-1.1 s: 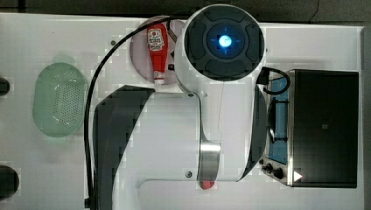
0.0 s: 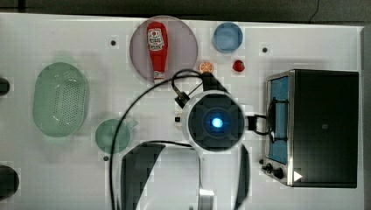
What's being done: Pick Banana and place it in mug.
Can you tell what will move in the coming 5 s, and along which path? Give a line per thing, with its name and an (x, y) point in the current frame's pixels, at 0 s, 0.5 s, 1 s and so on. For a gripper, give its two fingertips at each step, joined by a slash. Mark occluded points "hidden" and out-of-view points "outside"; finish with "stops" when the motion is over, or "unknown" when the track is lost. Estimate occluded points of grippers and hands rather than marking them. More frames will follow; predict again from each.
yellow peeled banana: (190, 119) (190, 119) (190, 119) (190, 119) (190, 118) hidden (194, 115) (191, 114) hidden (85, 144) (96, 136)
gripper: (210, 132)/(187, 107) (207, 138)/(189, 117) (206, 134)/(189, 116) (202, 137)/(186, 121) (198, 128)/(189, 119) (198, 128)/(191, 121) (207, 133)/(196, 122) (193, 124)/(180, 111) (131, 139)/(120, 127) (85, 159)/(74, 148) (103, 145)/(96, 134)

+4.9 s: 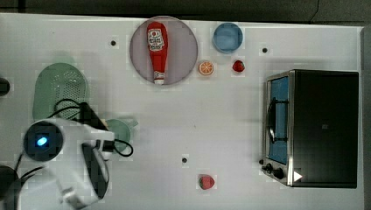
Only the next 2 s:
yellow peeled banana: (96, 136) hidden hidden hidden (112, 138)
gripper: (97, 146)/(89, 135) (122, 148)/(111, 133) (115, 143)/(100, 121) (128, 149)/(111, 119) (201, 132)/(185, 94)

